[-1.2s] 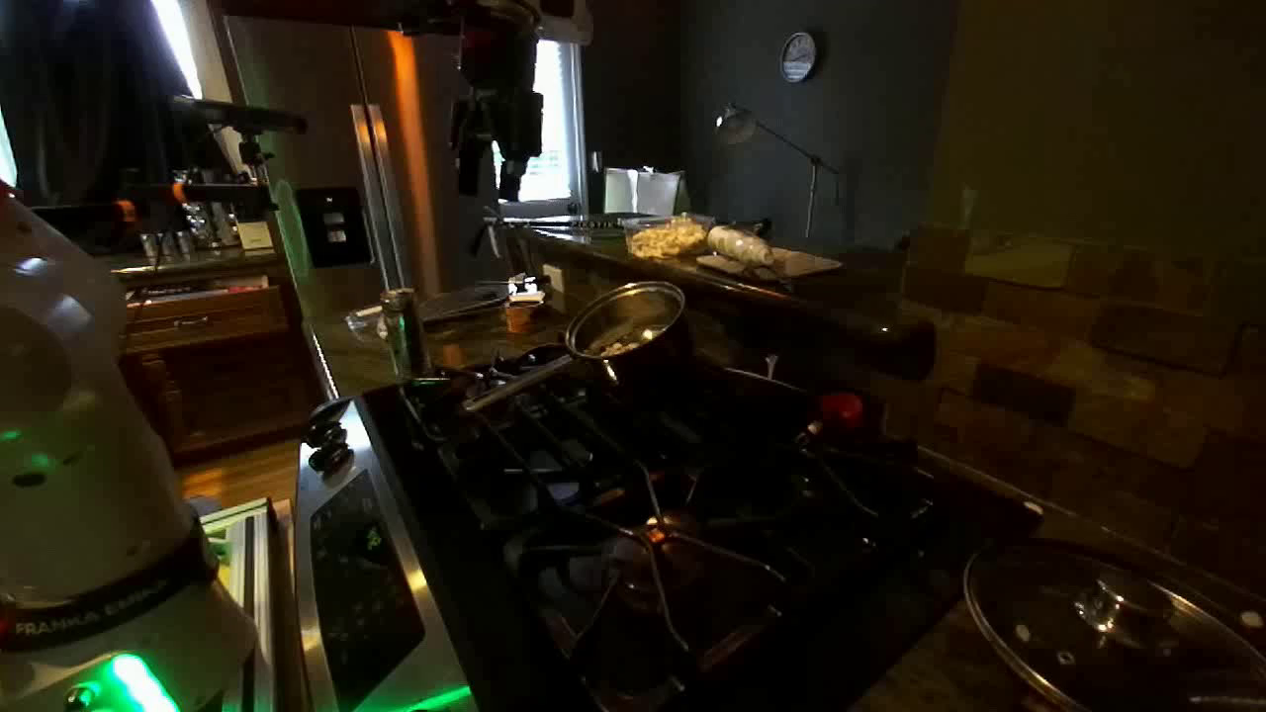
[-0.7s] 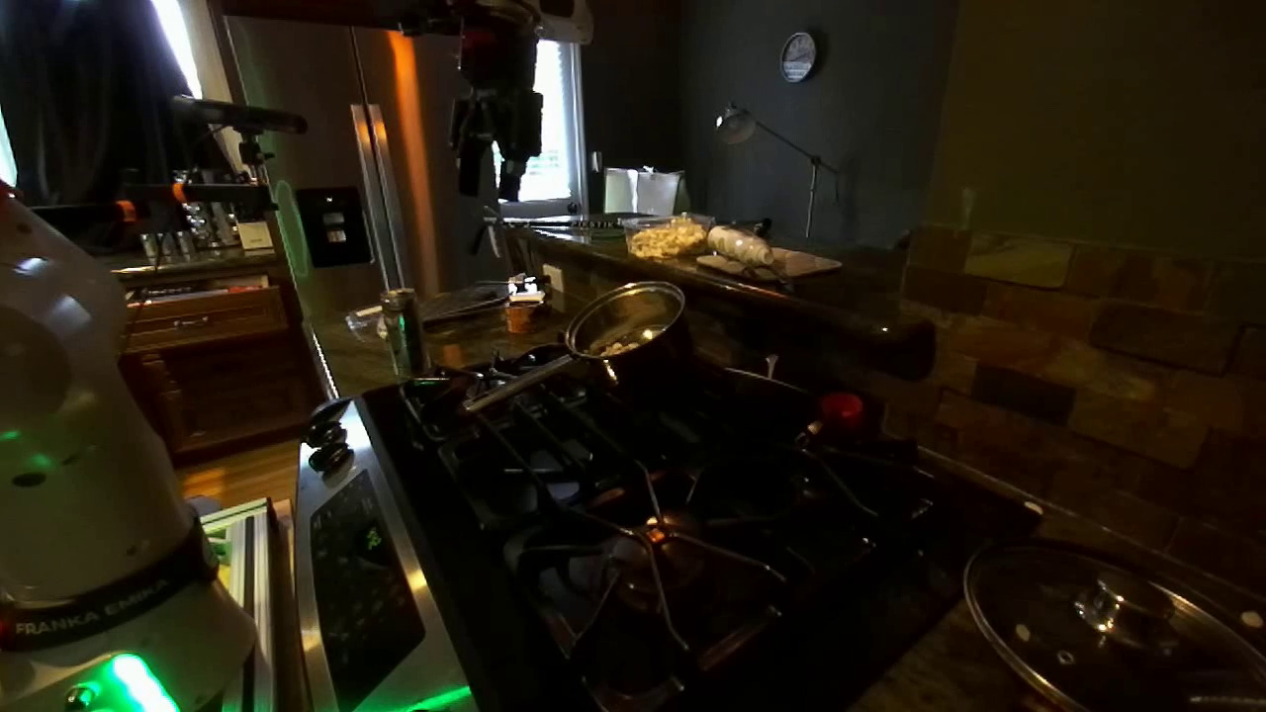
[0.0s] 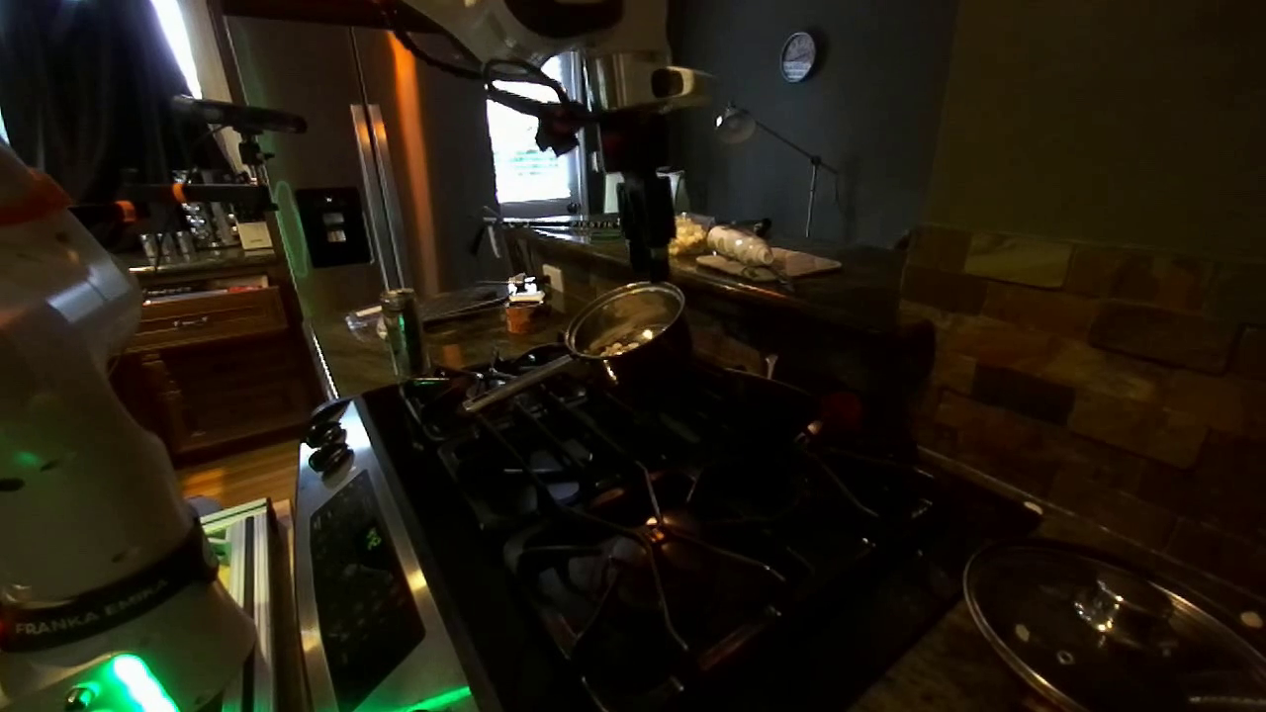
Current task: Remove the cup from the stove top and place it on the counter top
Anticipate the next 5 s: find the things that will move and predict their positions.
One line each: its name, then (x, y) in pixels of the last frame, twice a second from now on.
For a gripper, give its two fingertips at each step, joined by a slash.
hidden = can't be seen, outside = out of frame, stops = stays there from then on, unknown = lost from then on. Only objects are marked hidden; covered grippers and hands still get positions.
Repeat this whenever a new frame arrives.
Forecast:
black bowl-shaped cup: (766, 403) (766, 403) (766, 403) (766, 403) (766, 403) (766, 403) (766, 403) (766, 403) (766, 403) (768, 397) (779, 357)
gripper: (660, 281)/(640, 272) (697, 307)/(683, 295) (731, 324)/(740, 310) (755, 364)/(785, 356) (684, 374)/(736, 383) (703, 340)/(758, 345) (709, 365)/(755, 359) (719, 362)/(765, 354) (727, 386)/(762, 382) (741, 397)/(750, 396) (757, 357)/(761, 357)

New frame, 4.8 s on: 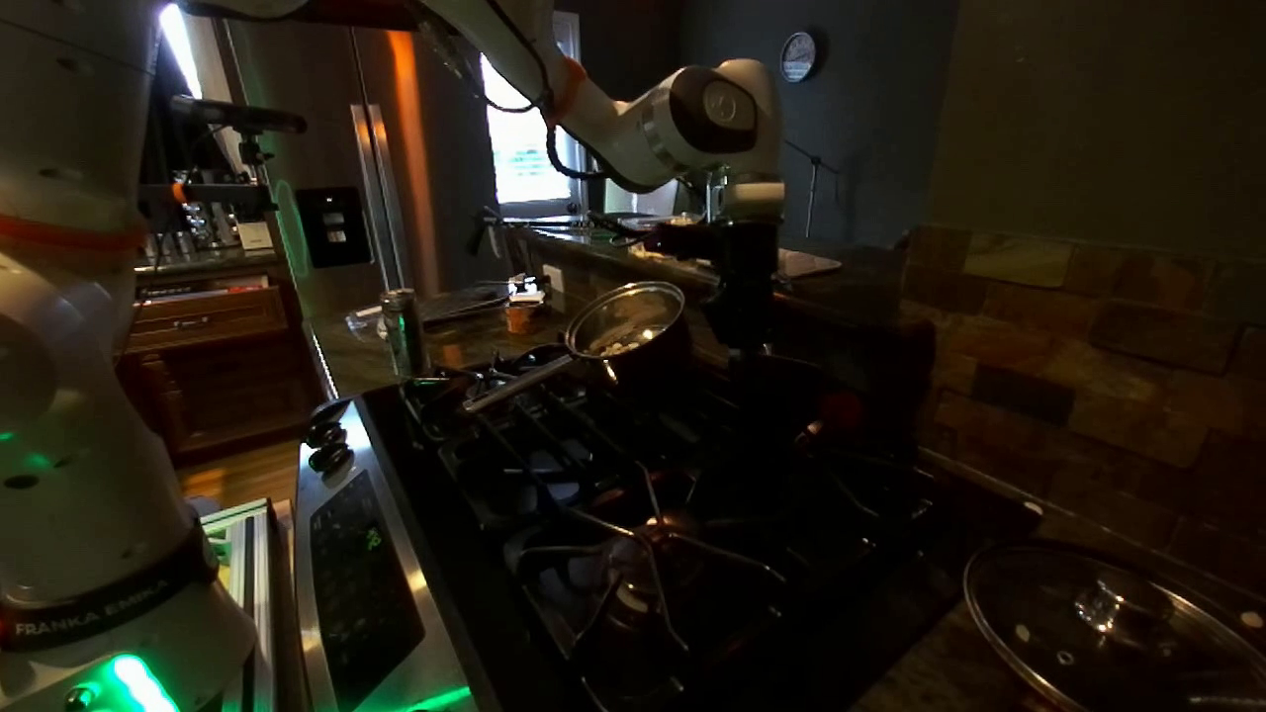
black bowl-shaped cup: (772, 386) (789, 315) (779, 271) (790, 248) (795, 257) (815, 243) (817, 250) (818, 254) stops
gripper: (747, 380)/(751, 380) (777, 316)/(781, 316) (750, 271)/(755, 269) (768, 251)/(771, 249) (772, 268)/(775, 266) (793, 255)/(796, 252) (799, 263)/(802, 260) (807, 263)/(810, 261) (803, 268)/(806, 266) (799, 265)/(816, 251) (809, 235)/(839, 210)

